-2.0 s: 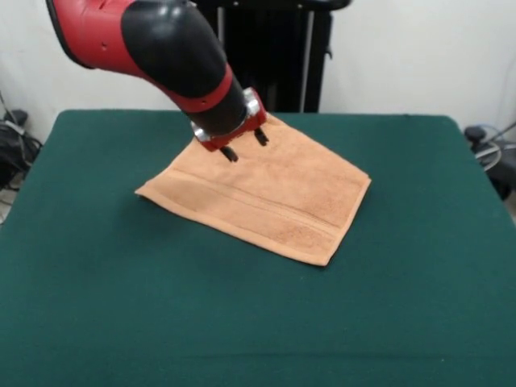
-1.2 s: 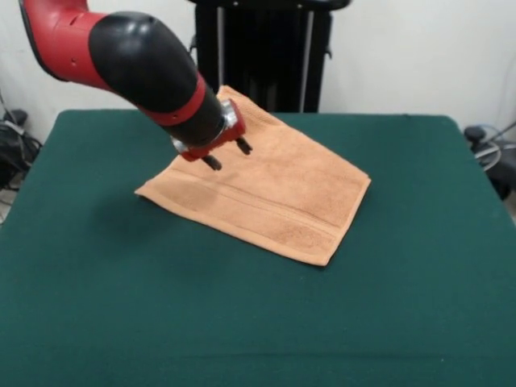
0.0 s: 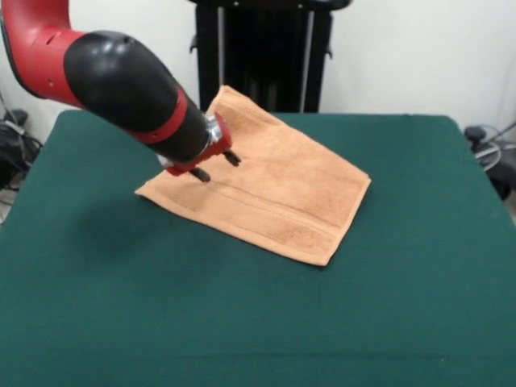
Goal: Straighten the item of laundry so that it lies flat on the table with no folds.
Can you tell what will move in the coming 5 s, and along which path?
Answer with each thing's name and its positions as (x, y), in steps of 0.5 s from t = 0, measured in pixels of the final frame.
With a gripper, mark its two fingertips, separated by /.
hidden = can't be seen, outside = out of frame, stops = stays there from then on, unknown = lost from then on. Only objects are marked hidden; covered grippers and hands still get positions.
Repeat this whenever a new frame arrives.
gripper: (235, 164)/(214, 177) (226, 168)/(205, 181) (218, 172)/(196, 186) (207, 175)/(184, 189) (195, 179)/(172, 193) (188, 186)/(165, 200) (185, 188)/(162, 202) (178, 185)/(155, 199) (172, 184)/(149, 197) (167, 183)/(144, 196) (165, 183)/(142, 195)

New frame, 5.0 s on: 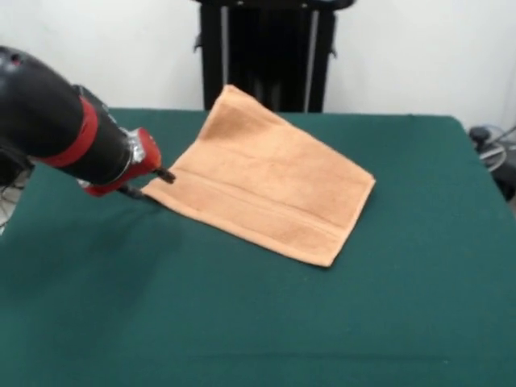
gripper: (166, 183)/(143, 196) (163, 179)/(140, 192) (160, 176)/(136, 188) (163, 167)/(140, 180) (166, 164)/(144, 177) (168, 163)/(146, 176) (171, 161)/(148, 174) stops

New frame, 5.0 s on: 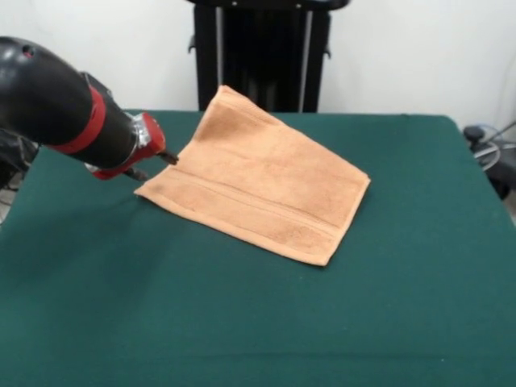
gripper: (174, 162)/(152, 175) (175, 166)/(153, 179) (177, 167)/(156, 179) (175, 167)/(155, 179) (175, 167)/(155, 179) (173, 166)/(153, 179) (172, 166)/(151, 179) (169, 169)/(148, 181) (169, 175)/(147, 187) (175, 175)/(153, 187) (179, 174)/(156, 186)

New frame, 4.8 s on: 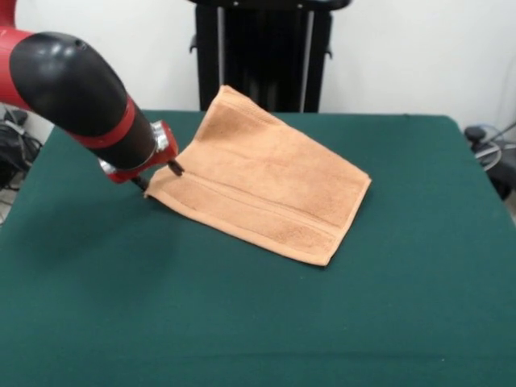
gripper: (180, 173)/(157, 185) (185, 170)/(163, 182) (185, 170)/(163, 182) (185, 170)/(163, 182) (185, 170)/(163, 182) (185, 170)/(163, 182) (184, 170)/(163, 181) (176, 177)/(176, 177) stops

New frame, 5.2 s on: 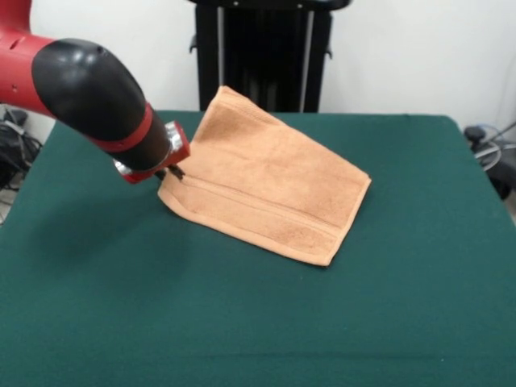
orange towel: (260, 180) (260, 180) (260, 180) (260, 180) (258, 180) (250, 180) (245, 181) stops
gripper: (178, 179)/(178, 179) (177, 179)/(177, 179) (175, 180)/(175, 180) (174, 179)/(173, 179) (172, 179)/(172, 179) (165, 178)/(165, 178) (158, 180)/(158, 180) (158, 180)/(158, 180) stops

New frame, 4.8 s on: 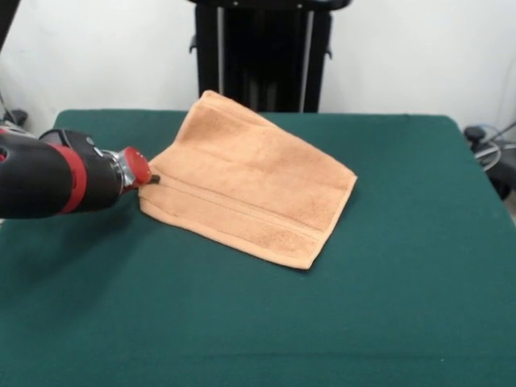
orange towel: (243, 181) (242, 182) (241, 182) (240, 183) (238, 183) (236, 184) (232, 185) (229, 187) (224, 189) (220, 191) (217, 193)
gripper: (155, 183)/(155, 183) (154, 183)/(154, 183) (152, 184)/(152, 184) (150, 185)/(150, 185) (148, 186)/(148, 186) (145, 187)/(145, 187) (141, 188)/(141, 188) (136, 190)/(135, 190) (130, 193)/(130, 193) (125, 194)/(125, 194) (121, 196)/(121, 196)

